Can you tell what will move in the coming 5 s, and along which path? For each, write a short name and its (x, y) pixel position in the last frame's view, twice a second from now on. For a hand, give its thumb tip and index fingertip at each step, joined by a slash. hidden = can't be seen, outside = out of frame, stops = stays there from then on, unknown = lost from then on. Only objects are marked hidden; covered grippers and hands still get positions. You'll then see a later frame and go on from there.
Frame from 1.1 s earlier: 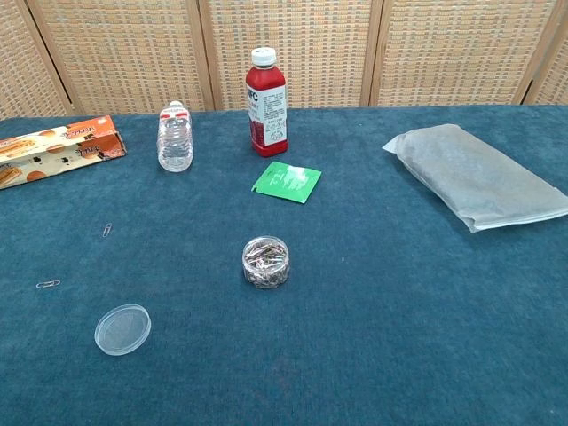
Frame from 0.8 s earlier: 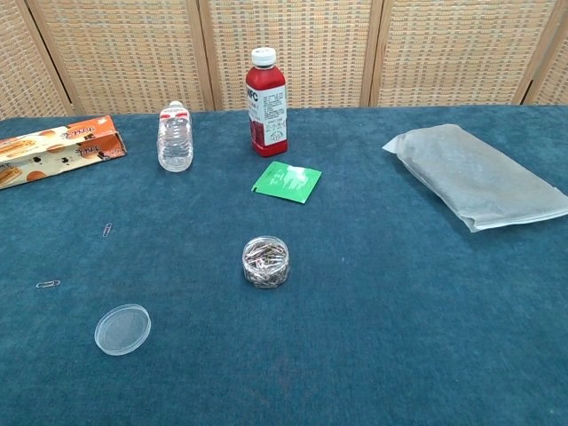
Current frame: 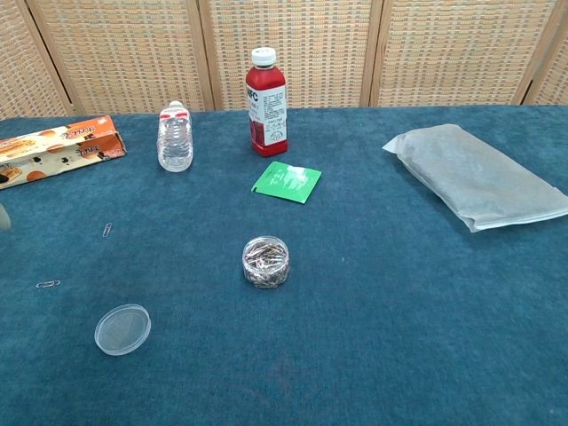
silver paper clip: (48, 284) (48, 284) (48, 284) (48, 284) (48, 284) (47, 281) (46, 284) (49, 271) (157, 194) (236, 235) (251, 246)
left hand: (0, 257)/(8, 228) (4, 281)/(21, 256) (24, 285)/(35, 267) (32, 286)/(41, 274) (39, 288)/(45, 278) (40, 288)/(45, 279) (44, 288)/(42, 282) (48, 274)/(45, 270) (156, 197)/(154, 193) (234, 238)/(233, 233) (238, 244)/(255, 204)

